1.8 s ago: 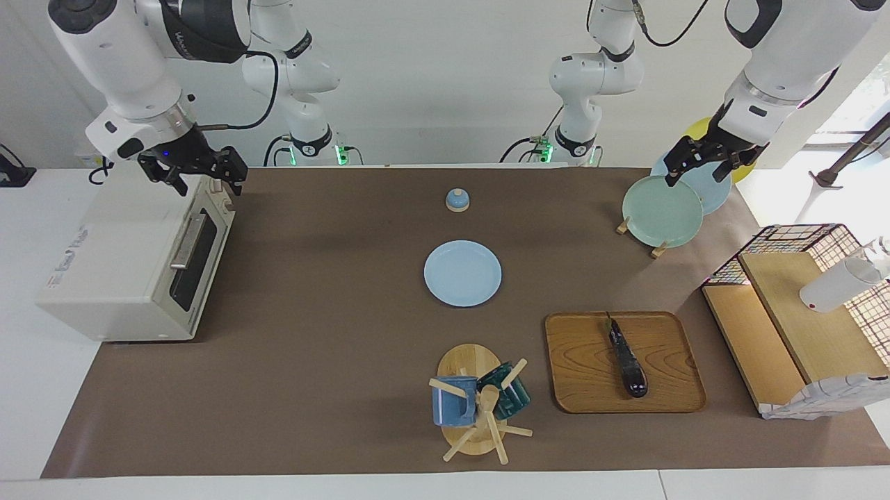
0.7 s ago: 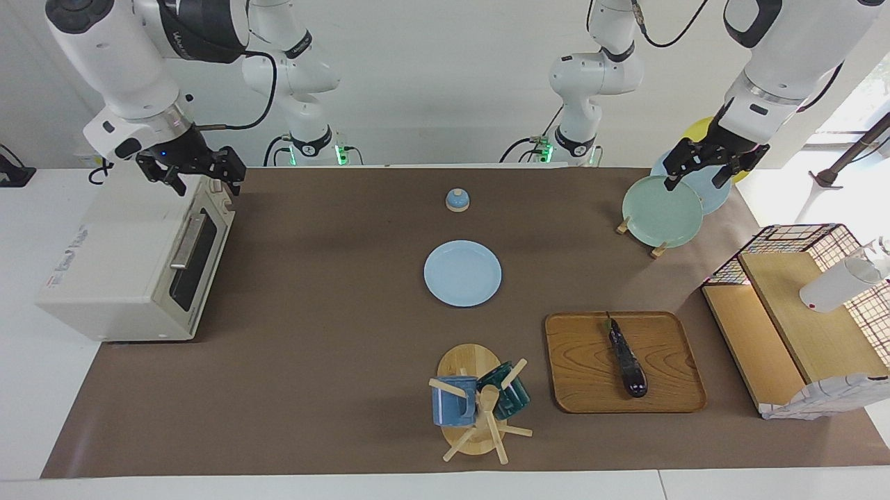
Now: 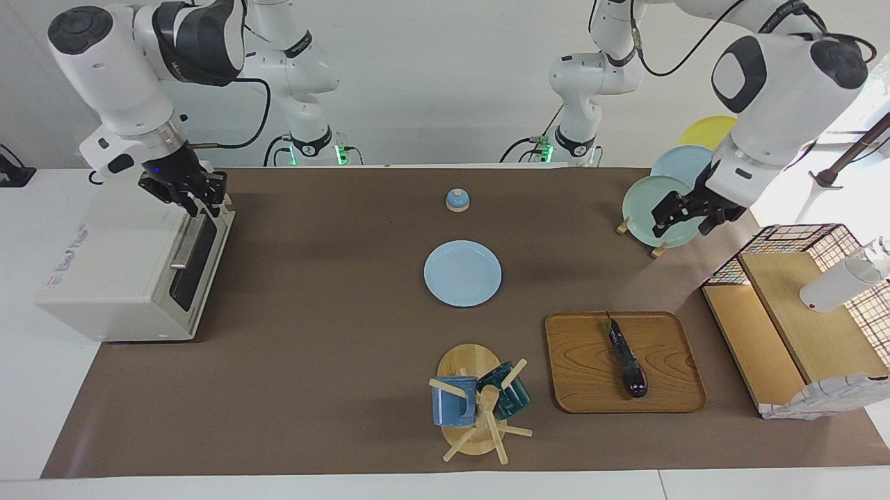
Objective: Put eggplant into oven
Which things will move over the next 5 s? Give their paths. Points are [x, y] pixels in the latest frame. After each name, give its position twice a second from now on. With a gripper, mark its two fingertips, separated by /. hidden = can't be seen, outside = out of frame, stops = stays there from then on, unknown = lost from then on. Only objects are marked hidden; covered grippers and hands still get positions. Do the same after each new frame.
dark purple eggplant: [627, 360] [627, 360] [627, 360] [627, 360] [628, 360] [622, 340] [559, 287] [485, 263] [466, 257] [464, 261] [464, 267]
oven door with glass window: [196, 260] [196, 260] [196, 260] [196, 260] [203, 261] [223, 268] [240, 279] stops
robot's left gripper: [662, 230]/[705, 227] [635, 323]/[675, 320] [619, 359]/[657, 356] [613, 359]/[648, 358] [622, 361]/[636, 360] [624, 346]/[639, 345] [552, 283]/[567, 282] [471, 263]/[485, 264] [455, 258]/[468, 259] [455, 260]/[473, 260] [462, 262]/[499, 261]
robot's right gripper: [192, 212]/[216, 213] [193, 224]/[193, 224] [192, 235]/[192, 235] [194, 237]/[194, 237] [223, 244]/[224, 244] [264, 271]/[264, 271] [279, 285]/[279, 285] [299, 286]/[299, 286] [280, 263]/[303, 260] [244, 219]/[288, 214] [271, 222]/[314, 214]

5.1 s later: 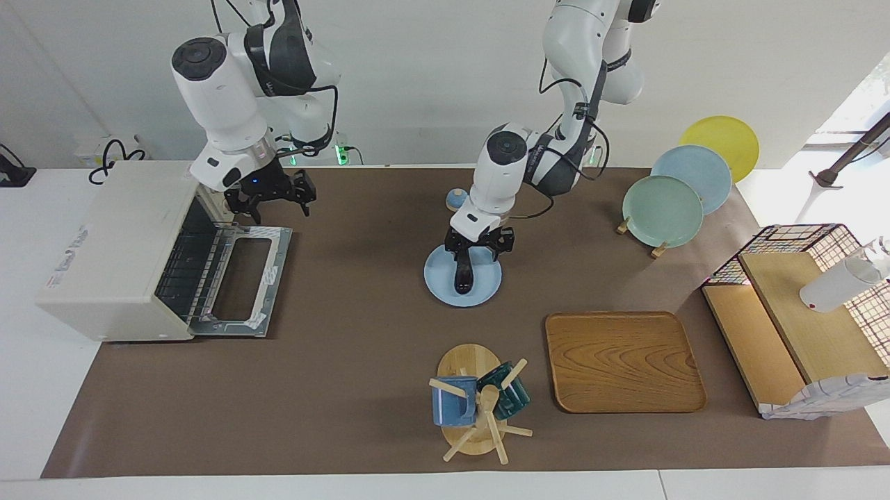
dark purple eggplant: [464, 267] [464, 267] [464, 267] [464, 267] [464, 267] [442, 265] [353, 253] [253, 236] [192, 255] [195, 256] [204, 252]
light blue plate: [463, 274] [463, 274] [463, 274] [463, 274] [463, 274] [445, 271] [345, 257] [244, 240] [198, 256] stops
robot's left gripper: [471, 262]/[508, 261] [581, 250]/[623, 249] [643, 227]/[685, 228] [650, 197]/[694, 198] [652, 188]/[697, 188] [662, 185]/[709, 185] stops
robot's right gripper: [280, 223]/[324, 215] [378, 235]/[421, 228] [472, 273]/[510, 266] [495, 272]/[521, 268] [489, 273]/[505, 271] [478, 269]/[479, 269] [390, 254]/[391, 254] [284, 233]/[285, 233] [234, 248]/[236, 248] [224, 249]/[242, 247] [256, 252]/[273, 250]

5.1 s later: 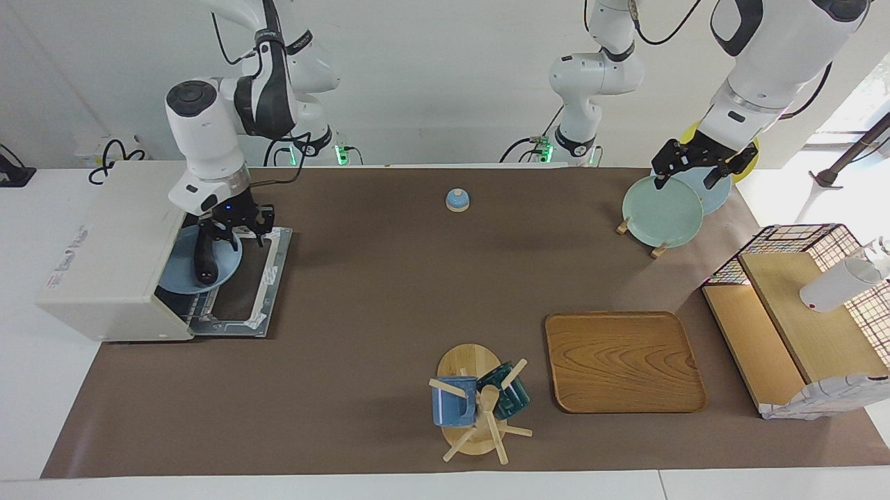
dark purple eggplant: [206, 251] [206, 251] [206, 251] [205, 251] [185, 251] hidden hidden hidden hidden hidden hidden
light blue plate: [197, 260] [197, 260] [197, 260] [196, 260] [175, 257] [160, 254] stops
oven door with glass window: [242, 281] [242, 281] [242, 281] [241, 280] [224, 268] [200, 260] stops
robot's right gripper: [284, 261]/[292, 260] [294, 282]/[295, 282] [283, 282]/[283, 282] [281, 279]/[282, 279] [241, 268]/[241, 268] [196, 249]/[196, 249] [188, 219]/[215, 212] [194, 213]/[243, 204] stops

